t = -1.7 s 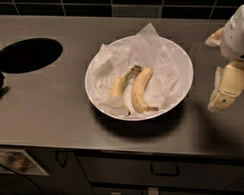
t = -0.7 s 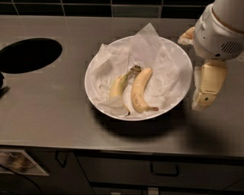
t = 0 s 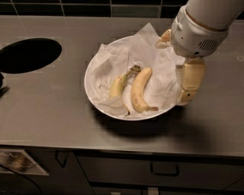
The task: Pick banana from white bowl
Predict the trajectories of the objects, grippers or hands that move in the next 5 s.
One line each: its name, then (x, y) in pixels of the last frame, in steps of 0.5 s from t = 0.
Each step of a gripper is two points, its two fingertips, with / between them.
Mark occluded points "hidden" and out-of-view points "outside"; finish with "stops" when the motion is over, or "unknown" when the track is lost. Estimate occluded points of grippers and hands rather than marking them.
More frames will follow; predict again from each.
robot gripper: (157, 46)/(180, 104) (144, 52)/(164, 92) (137, 61)/(152, 84) (133, 69)/(143, 81) (131, 71)/(141, 83) (129, 75)/(140, 86) (128, 77)/(140, 88) (127, 78)/(142, 89) (126, 77)/(143, 90) (127, 78)/(145, 90) (128, 79)/(146, 91)

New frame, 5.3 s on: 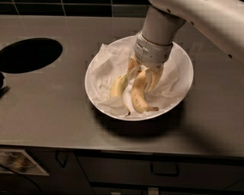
robot gripper: (129, 80)/(147, 91) (129, 81)/(147, 92) (129, 82)/(147, 93) (129, 83)/(147, 94) (129, 83)/(147, 94) (129, 84)/(146, 94) (130, 84)/(146, 94) (130, 84)/(146, 94) (130, 84)/(146, 94) (130, 85)/(146, 94) (129, 87)/(147, 96)

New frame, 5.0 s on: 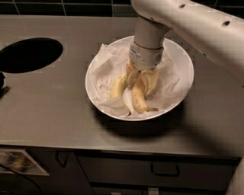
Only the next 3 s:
yellow banana: (141, 92) (140, 91) (137, 91) (135, 91) (136, 93) (150, 93) (160, 94)
green-stemmed banana: (120, 88) (119, 89) (119, 89) (120, 89) (122, 90) (124, 92) (125, 93)
white paper liner: (136, 75) (135, 76) (135, 76) (136, 77) (138, 78) (139, 80) (140, 80)
robot gripper: (129, 87)/(147, 96) (128, 86)/(146, 94) (128, 86)/(144, 94) (130, 85)/(142, 93) (133, 81)/(146, 92) (146, 78)/(158, 93) (160, 74)/(169, 91)

